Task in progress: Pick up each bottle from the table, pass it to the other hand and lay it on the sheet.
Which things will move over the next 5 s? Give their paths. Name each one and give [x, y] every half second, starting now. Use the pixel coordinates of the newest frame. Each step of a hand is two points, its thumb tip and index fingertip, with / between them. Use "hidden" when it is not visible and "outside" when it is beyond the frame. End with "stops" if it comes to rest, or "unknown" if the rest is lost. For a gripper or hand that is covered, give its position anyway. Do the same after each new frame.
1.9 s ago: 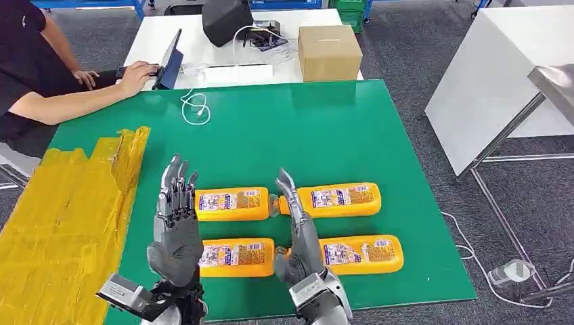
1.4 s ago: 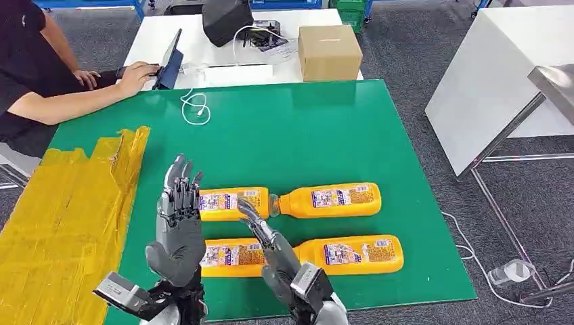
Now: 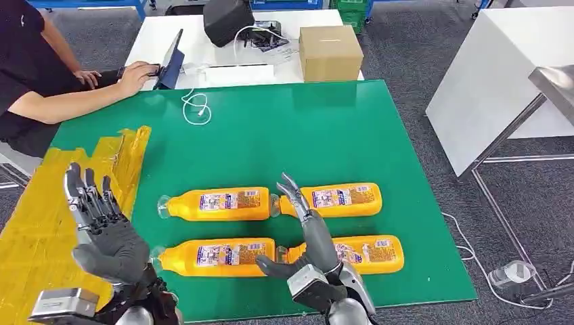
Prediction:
orange detergent bottle: [216, 258] [216, 258] [216, 258] [216, 258] [216, 258] [218, 256] [220, 254] [222, 254] [223, 251] [221, 245] [220, 238]
left robot hand: [75, 253]/[73, 164] [70, 250]/[72, 161] [64, 247]/[72, 157] [62, 246]/[71, 157] [61, 246]/[70, 159] [57, 248]/[67, 163] [53, 250]/[64, 168] [46, 252]/[59, 173] [47, 251]/[60, 180] [72, 249]/[76, 187] [96, 247]/[92, 193]
right robot hand: [257, 259]/[278, 185] [247, 258]/[249, 197] [236, 256]/[220, 209] [229, 261]/[201, 222] [224, 272]/[189, 237] [229, 271]/[198, 238] [235, 270]/[206, 239] [239, 269]/[212, 240] [238, 271]/[218, 237] [233, 274]/[226, 231] [227, 277]/[235, 226]
human hand (person's right) on the left: [143, 64]/[160, 67] [142, 65]/[156, 70] [140, 66]/[152, 73] [140, 66]/[151, 74] [140, 66]/[151, 74] [140, 67]/[150, 75] [140, 69]/[150, 76] [140, 69]/[150, 77] [139, 70]/[149, 77] [137, 70]/[146, 76] [134, 69]/[143, 76]

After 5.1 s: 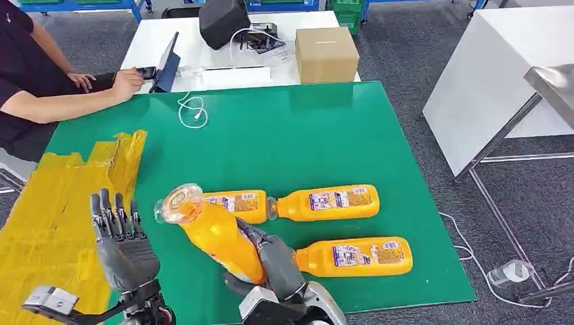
orange detergent bottle: [220, 237] [218, 233] [214, 224] [200, 222] [184, 222] [178, 218] [178, 211] [171, 207] [152, 210] [131, 212] [97, 212]
left robot hand: [101, 247]/[95, 195] [171, 237]/[130, 187] [196, 241]/[150, 188] [202, 242]/[159, 189] [206, 241]/[165, 189] [207, 235]/[165, 190] [205, 226]/[161, 191] [196, 222]/[157, 189] [178, 223]/[156, 184] [157, 224]/[148, 180] [126, 219]/[116, 180]
right robot hand: [226, 277]/[237, 224] [228, 271]/[234, 219] [227, 261]/[229, 209] [219, 258]/[215, 207] [209, 258]/[199, 207] [209, 256]/[199, 202] [216, 253]/[209, 195] [222, 245]/[219, 187] [228, 229]/[228, 175] [232, 216]/[234, 167] [228, 218]/[229, 173]

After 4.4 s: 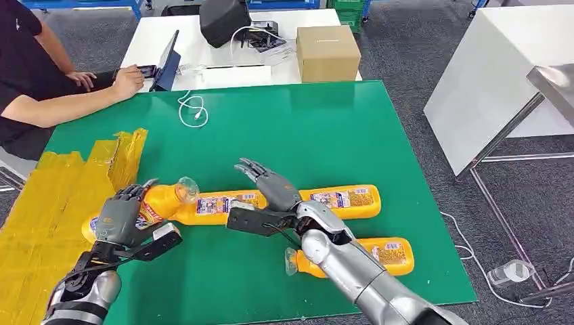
orange detergent bottle: [137, 212] [104, 212] [70, 213] [79, 223] [81, 236] [100, 250] [71, 252] [87, 167] [114, 82] [135, 78] [136, 77]
orange detergent bottle: [214, 207] [214, 207] [214, 207] [214, 207] [214, 207] [217, 207] [217, 207] [217, 207] [216, 211] [212, 224] [212, 228]
left robot hand: [163, 224]/[154, 180] [132, 220]/[122, 180] [100, 215]/[91, 180] [100, 241]/[93, 189] [117, 258]/[125, 207] [125, 249]/[135, 198] [114, 230]/[127, 180] [83, 218]/[113, 158] [55, 208]/[100, 139] [55, 201]/[101, 131] [58, 200]/[103, 130]
right robot hand: [233, 215]/[235, 166] [229, 218]/[230, 171] [224, 220]/[225, 177] [215, 222]/[213, 180] [208, 224]/[205, 180] [208, 225]/[205, 186] [213, 226]/[211, 185] [221, 226]/[224, 187] [230, 229]/[235, 193] [234, 243]/[237, 206] [235, 246]/[239, 209]
human hand (person's right) on the left: [134, 66]/[143, 73] [134, 66]/[143, 73] [134, 66]/[143, 73] [128, 64]/[138, 71] [83, 45]/[97, 49] [49, 180]/[64, 191] [53, 224]/[49, 250] [81, 165]/[86, 182] [110, 95]/[128, 101] [120, 80]/[139, 90] [117, 61]/[131, 69]

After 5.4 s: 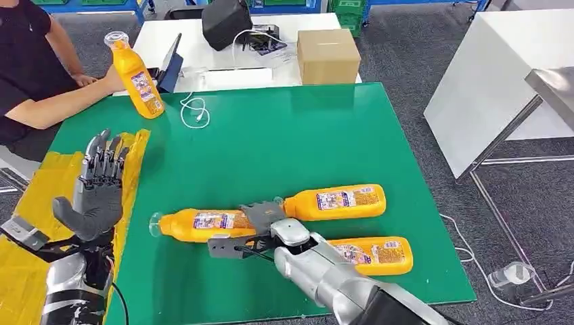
orange detergent bottle: [212, 225] [202, 212] [193, 198] [184, 184] [163, 203] [140, 220] [137, 222] [129, 222] [124, 241] [152, 241] [167, 234]
left robot hand: [58, 202]/[101, 133] [92, 211]/[114, 148] [126, 220]/[127, 162] [161, 229]/[140, 177] [164, 232]/[135, 181] [157, 233]/[135, 178] [155, 233]/[137, 189] [158, 232]/[132, 190] [147, 256]/[135, 212] [165, 263]/[165, 217] [148, 257]/[152, 210]
right robot hand: [235, 244]/[239, 207] [230, 238]/[234, 198] [225, 231]/[228, 188] [220, 224]/[222, 178] [203, 241]/[204, 192] [188, 256]/[186, 207] [185, 258]/[185, 206] [186, 248]/[196, 180] [208, 228]/[228, 151] [213, 219]/[237, 139] [226, 229]/[245, 152]
human hand (person's right) on the left: [118, 63]/[133, 70] [118, 62]/[132, 69] [117, 62]/[132, 69] [117, 61]/[131, 68] [117, 61]/[131, 68] [117, 61]/[131, 68] [117, 61]/[131, 68] [117, 61]/[131, 68] [117, 61]/[131, 68] [124, 65]/[138, 72] [129, 101]/[134, 114]
human hand (person's left) on the right: [79, 86]/[98, 81] [79, 85]/[97, 80] [79, 84]/[97, 78] [79, 83]/[97, 77] [79, 83]/[97, 77] [79, 83]/[97, 77] [79, 83]/[97, 77] [79, 83]/[97, 77] [79, 83]/[97, 77] [88, 87]/[106, 82] [94, 90]/[110, 84]

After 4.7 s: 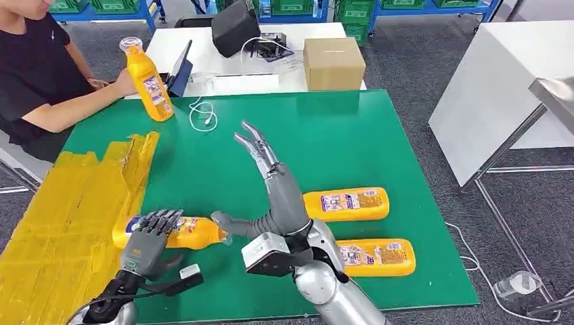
orange detergent bottle: [169, 233] [166, 235] [163, 238] [161, 240] hidden [73, 74] [96, 76] [111, 77] stops
orange detergent bottle: [355, 259] [355, 259] [355, 259] [355, 259] [355, 259] [355, 259] [355, 259] [347, 251] [333, 238] [319, 224] [299, 191]
left robot hand: [179, 258]/[179, 212] [128, 257]/[133, 208] [76, 256]/[87, 205] [42, 262]/[61, 204] [36, 276]/[66, 206] [40, 274]/[74, 201] [50, 262]/[86, 192] [62, 254]/[100, 189] [75, 248]/[116, 187] [89, 243]/[131, 186] [123, 254]/[154, 187]
right robot hand: [212, 215]/[235, 136] [235, 238]/[252, 164] [259, 260]/[268, 192] [293, 283]/[296, 218] [343, 305]/[340, 244] [372, 303]/[365, 243] [374, 291]/[367, 234] [365, 280]/[360, 226] [354, 267]/[349, 215] [342, 254]/[338, 203] [322, 222]/[322, 173]
human hand (person's right) on the left: [129, 68]/[143, 75] [129, 123]/[128, 141] [129, 179]/[113, 207] [129, 212]/[104, 247] outside [90, 95]/[109, 110] [102, 94]/[115, 114] [109, 90]/[120, 108] [107, 83]/[120, 95] [106, 77]/[121, 82] [106, 75]/[121, 79]
human hand (person's left) on the right: [94, 90]/[111, 84] [93, 90]/[109, 84] [92, 90]/[108, 84] [91, 89]/[106, 85] [89, 88]/[105, 85] outside [85, 86]/[100, 81] [84, 86]/[99, 80] [82, 85]/[98, 79] stops

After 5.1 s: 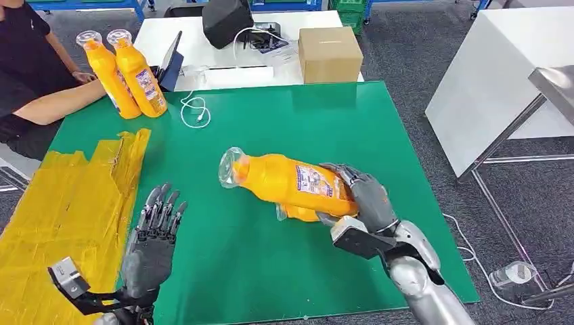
orange detergent bottle: [294, 183] [237, 182] [199, 184] [167, 201] [148, 216] [159, 220] [105, 196] [109, 214] [134, 218] [140, 218] [141, 218]
left robot hand: [131, 258]/[159, 188] [190, 241]/[160, 186] [199, 235]/[160, 188] [192, 232]/[162, 179] [187, 232]/[164, 181] [202, 234]/[172, 192] [146, 203]/[121, 176] [127, 228]/[114, 192] [143, 237]/[140, 191] [148, 238]/[143, 186] [136, 214]/[127, 166]
right robot hand: [317, 215]/[318, 166] [266, 214]/[265, 164] [235, 218]/[233, 167] [208, 234]/[202, 185] [193, 249]/[185, 200] [203, 256]/[193, 201] [226, 268]/[211, 203] [257, 241]/[243, 176] [261, 225]/[245, 162] [265, 219]/[248, 163] [307, 224]/[299, 178]
human hand (person's right) on the left: [106, 75]/[121, 79] [106, 75]/[121, 79] [106, 75]/[121, 79] [106, 75]/[121, 79] [106, 75]/[121, 79] [106, 75]/[121, 79] [106, 75]/[121, 79] [106, 75]/[121, 79] [106, 75]/[121, 79] [106, 75]/[121, 79] [85, 63]/[100, 70]

